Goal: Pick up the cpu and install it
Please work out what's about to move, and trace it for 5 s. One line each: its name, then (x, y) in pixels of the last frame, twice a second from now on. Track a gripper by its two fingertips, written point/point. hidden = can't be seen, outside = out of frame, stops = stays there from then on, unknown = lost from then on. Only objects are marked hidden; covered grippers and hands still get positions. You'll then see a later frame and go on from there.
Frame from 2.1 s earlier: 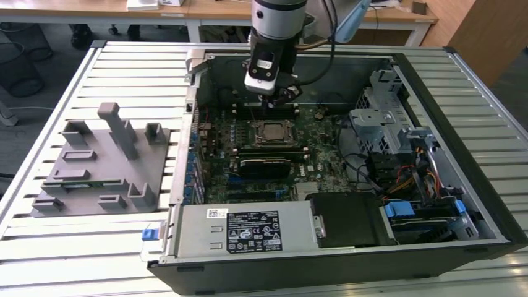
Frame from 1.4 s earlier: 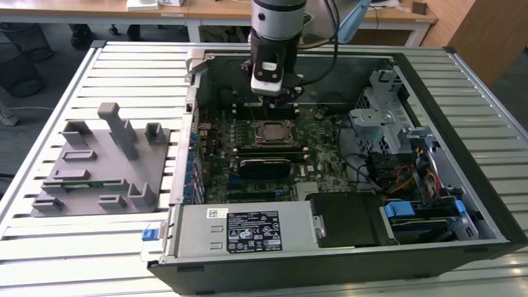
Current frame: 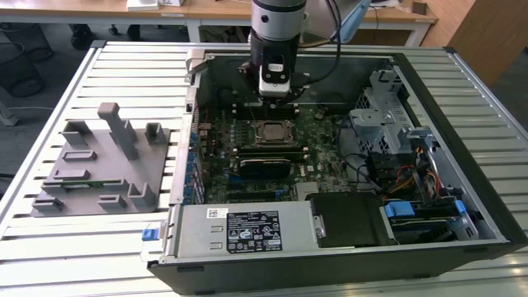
gripper: (267, 117)/(267, 117) (266, 118)/(265, 117) (262, 118)/(261, 117) (261, 118)/(261, 118) (257, 118)/(256, 118) (254, 118)/(254, 118) (254, 118)/(254, 118) (254, 118)/(253, 118) stops

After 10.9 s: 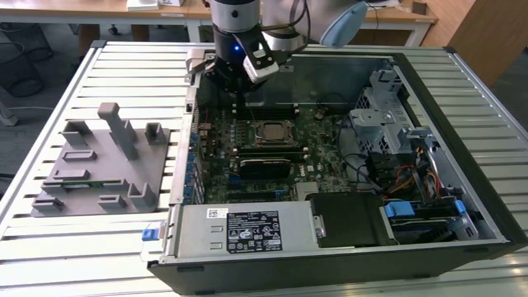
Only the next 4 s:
metal CPU socket lever: (250, 111) (250, 110) (251, 110) (252, 109) (253, 109) (254, 109) (258, 110) (263, 111) (266, 112)
gripper: (240, 108)/(240, 108) (240, 107)/(240, 107) (243, 106)/(242, 106) (246, 106)/(245, 106) (246, 106)/(246, 106) (247, 106)/(247, 106) (250, 106)/(249, 106) (252, 106)/(252, 106) (255, 106)/(255, 106)

